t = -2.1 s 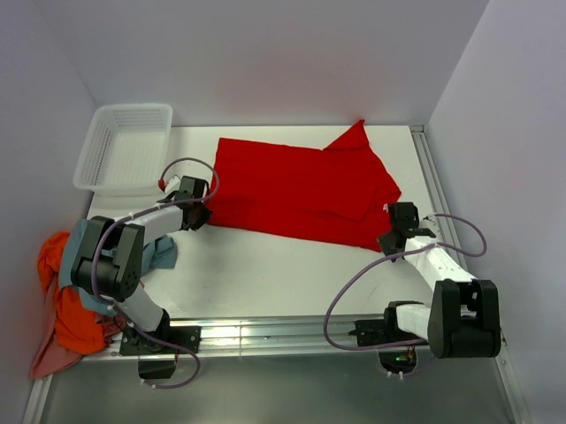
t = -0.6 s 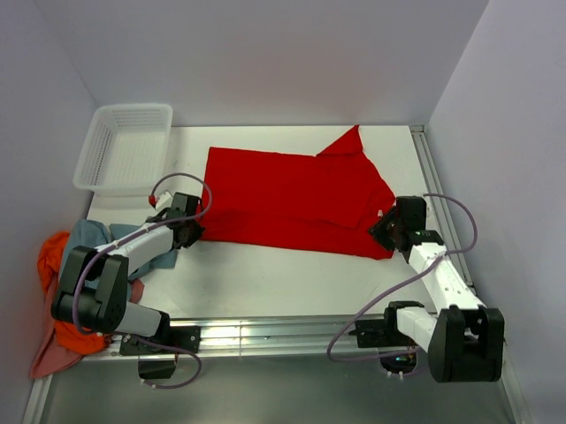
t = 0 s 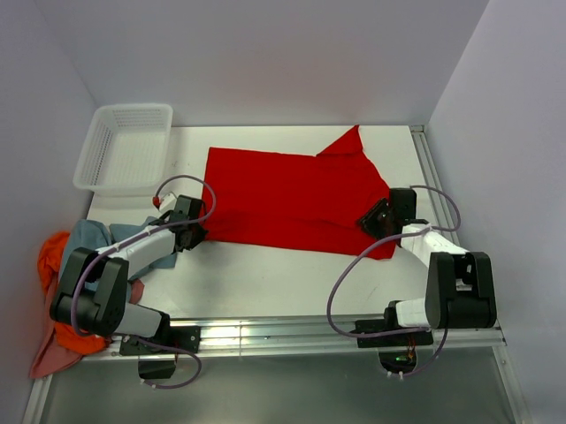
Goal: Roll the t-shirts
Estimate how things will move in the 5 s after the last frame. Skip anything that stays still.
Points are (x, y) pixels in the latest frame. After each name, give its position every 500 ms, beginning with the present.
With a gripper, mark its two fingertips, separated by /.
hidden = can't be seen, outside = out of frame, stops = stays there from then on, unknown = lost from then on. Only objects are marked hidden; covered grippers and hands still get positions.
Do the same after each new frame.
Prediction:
robot's left gripper: (200, 237)/(200, 237) (200, 237)/(200, 237) (201, 238)/(201, 238) (202, 238)/(202, 238) (202, 239)/(202, 239) (203, 239)/(203, 239) (204, 240)/(204, 240) (201, 241)/(201, 241) (199, 245)/(199, 245) (200, 256)/(200, 256) (200, 263)/(201, 262)
robot's right gripper: (356, 222)/(361, 227) (354, 224)/(355, 225) (350, 208)/(350, 208) (335, 193)/(335, 193) (332, 191)/(332, 191) (324, 182)/(324, 182) (321, 182)/(325, 187) (347, 211)/(347, 211) (368, 244)/(368, 244) (379, 257)/(379, 257) (386, 260)/(386, 260)

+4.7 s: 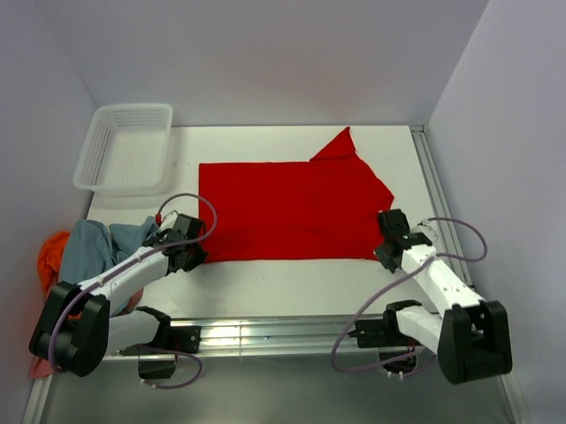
robot's left gripper: (201, 260)/(201, 260) (191, 268)/(204, 259) (184, 247)/(209, 230) (197, 204)/(223, 195) (198, 176)/(215, 168) (191, 169)/(205, 161) (198, 165)/(208, 159) (196, 168)/(207, 162) (200, 168)/(203, 167) stops
robot's right gripper: (384, 261)/(384, 261) (386, 249)/(386, 249) (358, 212)/(362, 217) (350, 186)/(359, 193) (352, 149)/(358, 155) (353, 128)/(357, 134) (360, 129)/(364, 135) (356, 139)/(360, 145) (355, 130)/(360, 139) (349, 130)/(356, 141) (346, 126)/(351, 135)

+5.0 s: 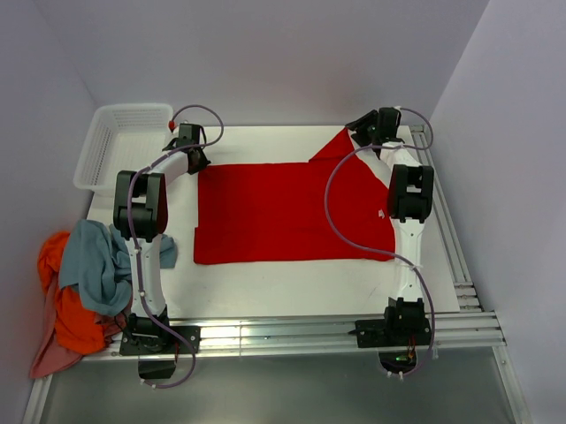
robot's right gripper: (346, 126)/(351, 135) (345, 127)/(349, 137) (343, 128)/(347, 137) (338, 130)/(343, 137) (339, 132)/(342, 136) (338, 129)/(339, 130) (337, 130)/(340, 134) (338, 127)/(341, 131) (336, 133)/(341, 139) (335, 138)/(339, 144) (343, 131)/(347, 137)

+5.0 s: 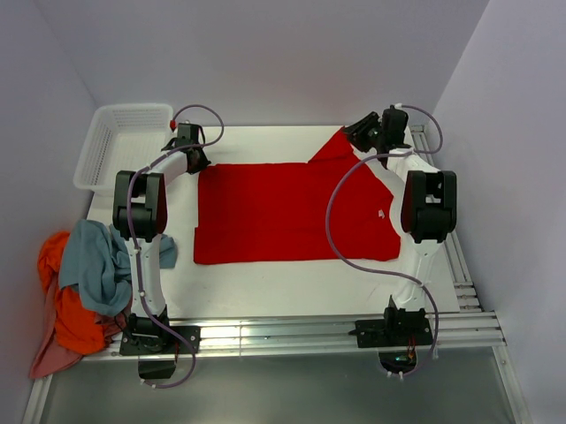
robot's right gripper: (343, 131)/(347, 137) (343, 143)/(347, 149) (341, 156)/(344, 162) (341, 149)/(343, 152) (340, 152)/(343, 157) (341, 150)/(341, 150) (338, 139)/(338, 139) (318, 139)/(318, 139) (304, 149)/(310, 152) (334, 148)/(338, 153) (330, 148)/(334, 154)

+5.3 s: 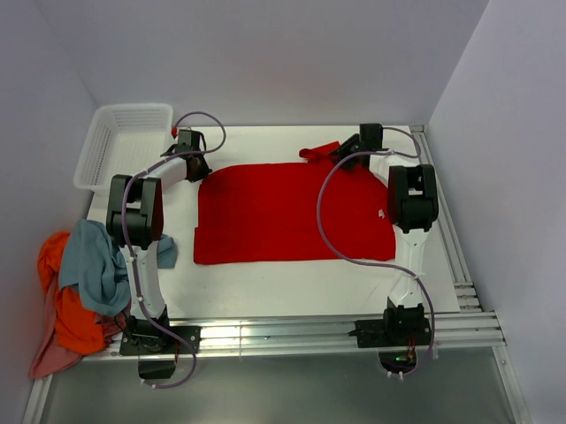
robot's left gripper: (205, 176)/(205, 176) (205, 176)/(205, 176) (206, 177)/(206, 177) (207, 177)/(207, 177) (206, 172)/(206, 172) (206, 173)/(206, 173) (204, 170)/(204, 170) (202, 164)/(202, 164) (202, 164)/(202, 164) (198, 170)/(198, 170) (199, 173)/(199, 173)
robot's right gripper: (329, 155)/(333, 161) (329, 156)/(333, 163) (331, 154)/(333, 160) (332, 155)/(332, 156) (336, 142)/(336, 142) (342, 133)/(342, 133) (353, 125)/(353, 125) (355, 132)/(355, 132) (363, 141)/(363, 141) (367, 147)/(367, 147) (373, 157)/(373, 157)

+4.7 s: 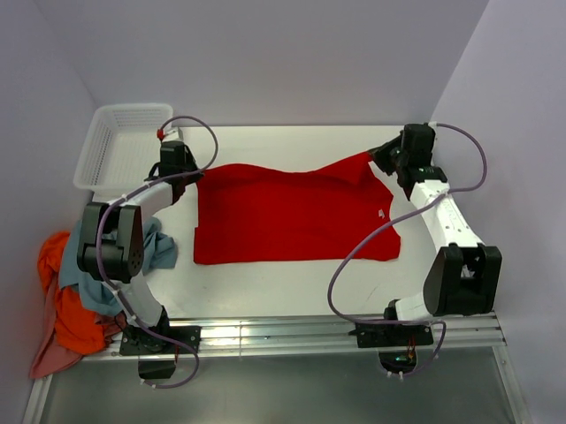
red t-shirt: (298, 212) (298, 216) (297, 220) stops
robot's left gripper: (198, 171)/(198, 171) (199, 176)/(199, 176) (199, 179)/(199, 179) (199, 191)/(199, 191) (200, 201)/(200, 201) (193, 203)/(199, 199) (192, 190)/(201, 184) (201, 195)/(204, 193) (250, 181)/(257, 179) (295, 187)/(302, 186) (308, 190)/(315, 189)
robot's right gripper: (370, 152)/(370, 152) (374, 162)/(374, 162) (377, 166)/(377, 166) (376, 186)/(376, 186) (374, 213)/(374, 213) (376, 219)/(379, 223) (366, 218)/(372, 224) (345, 229)/(352, 234) (345, 241)/(357, 250) (344, 237)/(354, 248) (344, 232)/(352, 241)

